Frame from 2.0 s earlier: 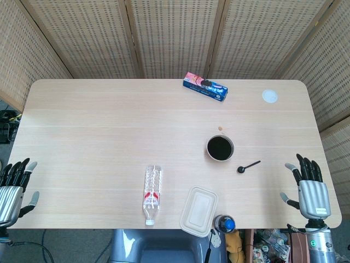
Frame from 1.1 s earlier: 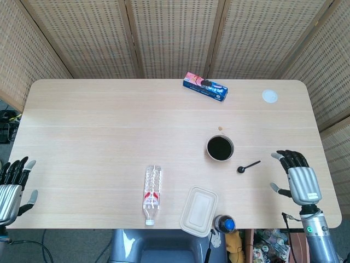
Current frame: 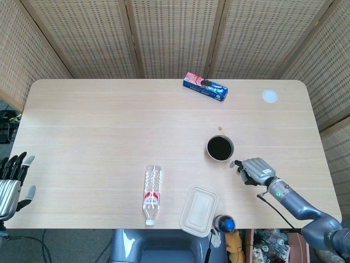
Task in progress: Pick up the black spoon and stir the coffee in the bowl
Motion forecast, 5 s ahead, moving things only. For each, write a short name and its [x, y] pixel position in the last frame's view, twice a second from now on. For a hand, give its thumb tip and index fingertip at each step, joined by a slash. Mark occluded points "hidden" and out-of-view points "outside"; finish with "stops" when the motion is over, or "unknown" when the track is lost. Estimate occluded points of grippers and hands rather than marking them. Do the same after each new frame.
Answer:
black spoon: [247, 167] [247, 167] [247, 167] [246, 161] [243, 165] [241, 166] [241, 166] [247, 168] [253, 169] [256, 169] [256, 169]
right robot hand: [241, 171]/[231, 167] [245, 173]/[235, 169] [247, 173]/[237, 169] [249, 174]/[239, 171] [260, 175]/[251, 171] [256, 173]/[247, 169] [255, 173]/[246, 169] [264, 173]/[255, 169] [269, 172]/[261, 168] [266, 171]/[259, 163] [259, 172]/[256, 161]

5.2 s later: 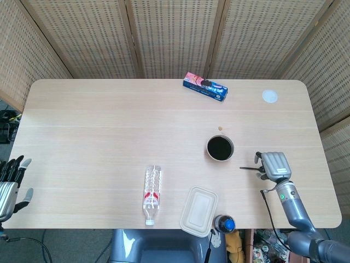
right robot hand: [257, 174]/[256, 163] [250, 171]/[249, 164] [247, 170]/[246, 165] [249, 175]/[246, 166] [251, 175]/[248, 165] [251, 176]/[248, 167] [250, 178]/[247, 170] [250, 177]/[248, 170] [248, 176]/[244, 170] stops

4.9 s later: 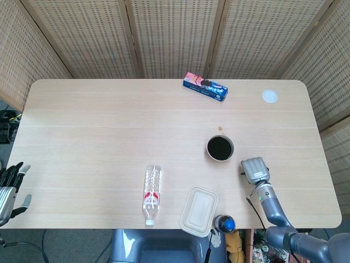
black spoon: [256, 171] [256, 170] [256, 169] [257, 169] [253, 166] [240, 158] [224, 150] [217, 148] [221, 148] [218, 147] [216, 147]
right robot hand: [247, 176]/[244, 170] [247, 176]/[244, 171] [248, 176]/[245, 171] [248, 175]/[246, 170] [245, 169]/[243, 166] [233, 158]/[231, 155] [217, 148]/[215, 144] [211, 145]/[210, 141] [215, 144]/[214, 141] [212, 144]/[211, 141] [210, 143]/[209, 141]

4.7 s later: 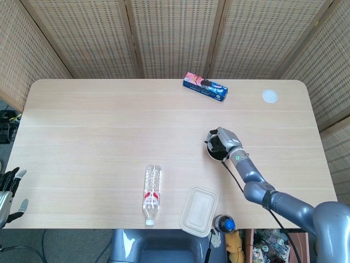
right robot hand: [208, 144]/[207, 141] [211, 143]/[210, 140] [211, 145]/[209, 142] [212, 147]/[211, 144] [212, 142]/[211, 139] [206, 146]/[204, 143] [211, 147]/[210, 144] [211, 146]/[210, 144] [210, 152]/[208, 145] [218, 150]/[219, 138] [242, 156]/[244, 141]

